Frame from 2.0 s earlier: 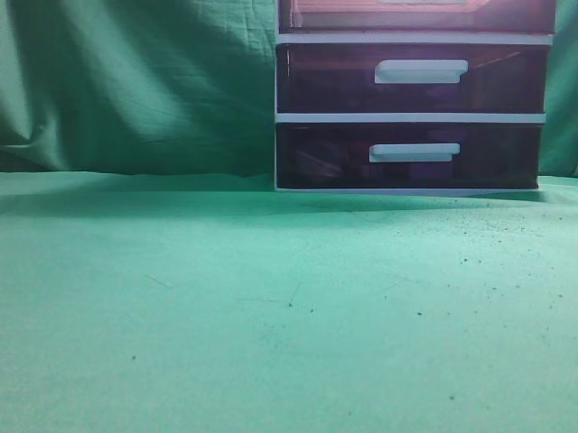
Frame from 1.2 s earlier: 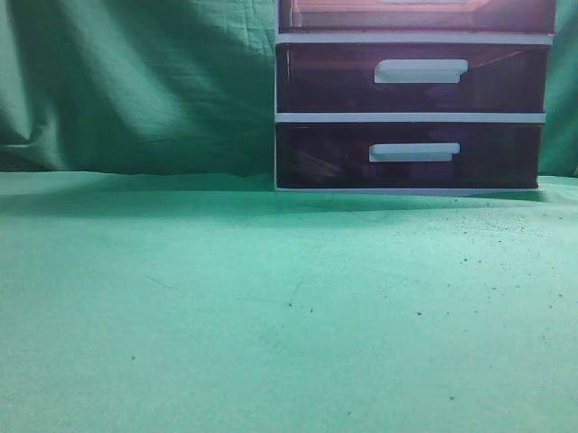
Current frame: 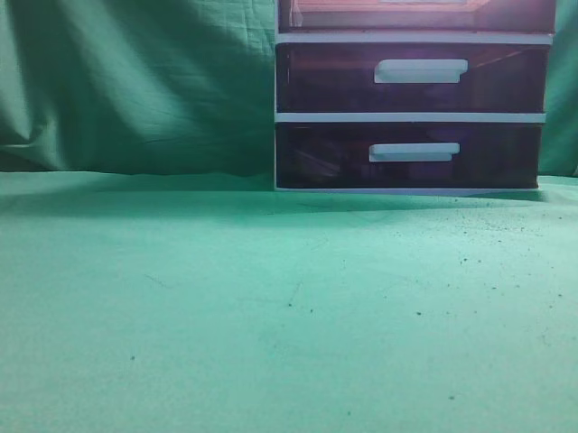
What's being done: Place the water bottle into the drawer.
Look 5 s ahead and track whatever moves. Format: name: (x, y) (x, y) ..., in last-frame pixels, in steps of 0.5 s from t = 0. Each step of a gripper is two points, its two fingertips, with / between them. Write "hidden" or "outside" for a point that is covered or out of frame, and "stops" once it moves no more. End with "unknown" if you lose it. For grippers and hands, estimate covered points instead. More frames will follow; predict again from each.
clear plastic water bottle: hidden hidden hidden hidden hidden (60, 5) (53, 6) (45, 6) stops
black robot gripper: outside outside outside outside outside outside outside outside outside (435, 1)/(484, 22) (438, 2)/(480, 34)

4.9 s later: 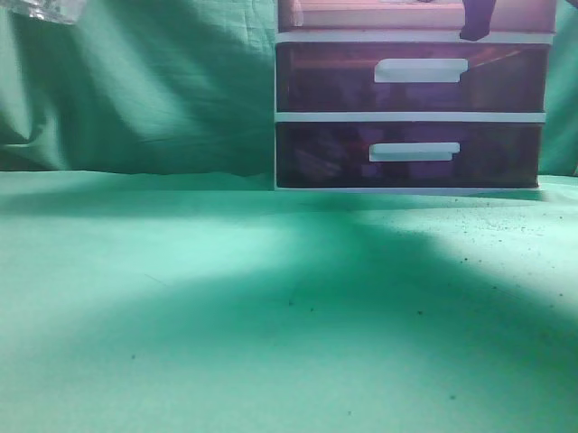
clear plastic water bottle: (45, 6) (42, 5) (42, 5) hidden hidden (316, 4) (316, 4) (375, 6) (413, 5) (405, 7) (393, 13)
translucent purple drawer: (416, 13) (428, 8) (426, 9) (426, 9) (426, 9) (426, 9) (426, 9) (426, 9) (427, 9) (423, 10) (411, 14)
black robot gripper: (423, 1)/(470, 38) (520, 7)/(536, 13) (545, 7)/(562, 14) (547, 8)/(563, 14) (547, 8)/(564, 14) (547, 10)/(564, 17) (547, 10)/(564, 17) (546, 10)/(562, 17) outside outside (456, 26)/(471, 29)

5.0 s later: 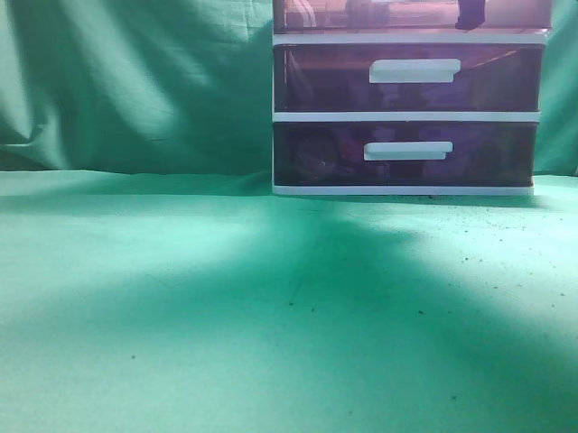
black robot gripper: (457, 26)/(471, 29) (446, 24)/(463, 28) (399, 27)/(453, 40) outside outside outside outside outside outside outside outside

